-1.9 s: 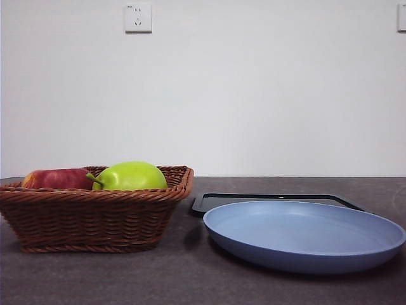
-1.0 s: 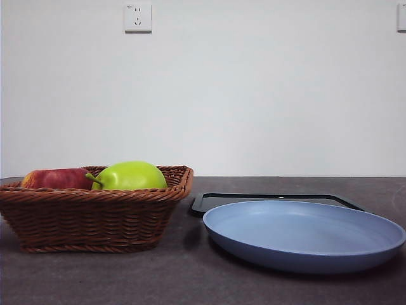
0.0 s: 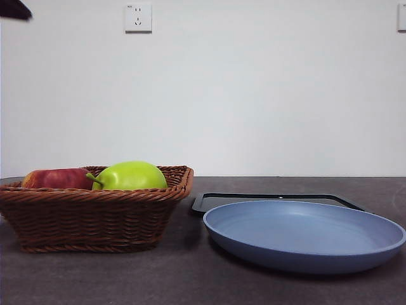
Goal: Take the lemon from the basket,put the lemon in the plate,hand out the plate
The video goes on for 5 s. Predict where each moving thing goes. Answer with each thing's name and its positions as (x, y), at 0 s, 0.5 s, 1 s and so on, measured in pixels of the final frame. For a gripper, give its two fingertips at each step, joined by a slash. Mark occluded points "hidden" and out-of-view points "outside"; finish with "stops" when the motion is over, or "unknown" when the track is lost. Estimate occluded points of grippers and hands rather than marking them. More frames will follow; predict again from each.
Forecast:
blue plate: (304, 236) (304, 236) (304, 236) (306, 231) (312, 187) (315, 161) (316, 162) (316, 161) (317, 166) (322, 175) (327, 187)
yellow lemon: hidden hidden hidden hidden hidden hidden (115, 163) (168, 32) (292, 72) (320, 157) (323, 164)
left gripper: (28, 19)/(31, 16) (72, 60)/(78, 55) (72, 66)/(94, 39) (71, 69)/(105, 29) (77, 99)/(117, 68) (91, 156)/(135, 145) (99, 174)/(139, 170) (152, 49)/(193, 31) (267, 86)/(326, 71) (288, 150)/(350, 145) (264, 111)/(325, 91)
right gripper: outside outside outside (380, 226)/(387, 236) (391, 182)/(398, 192) (398, 157)/(404, 167) (399, 157)/(405, 168) (398, 157)/(404, 167) (399, 160)/(404, 170) (402, 163)/(405, 174) outside

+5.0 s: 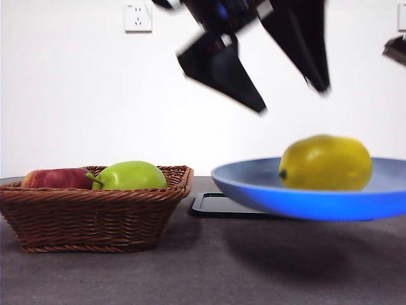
blue plate: (329, 188) (282, 173) (282, 195) stops
yellow lemon: (325, 165) (277, 161) (279, 183) (274, 185) stops
left gripper: (264, 111)/(325, 91) outside outside outside outside outside (1, 9)/(5, 5) (7, 7)/(12, 3) outside outside outside
right gripper: outside (345, 168)/(353, 168) (337, 195)/(343, 198) (328, 163)/(352, 175) (327, 46)/(331, 47) outside outside outside outside outside outside

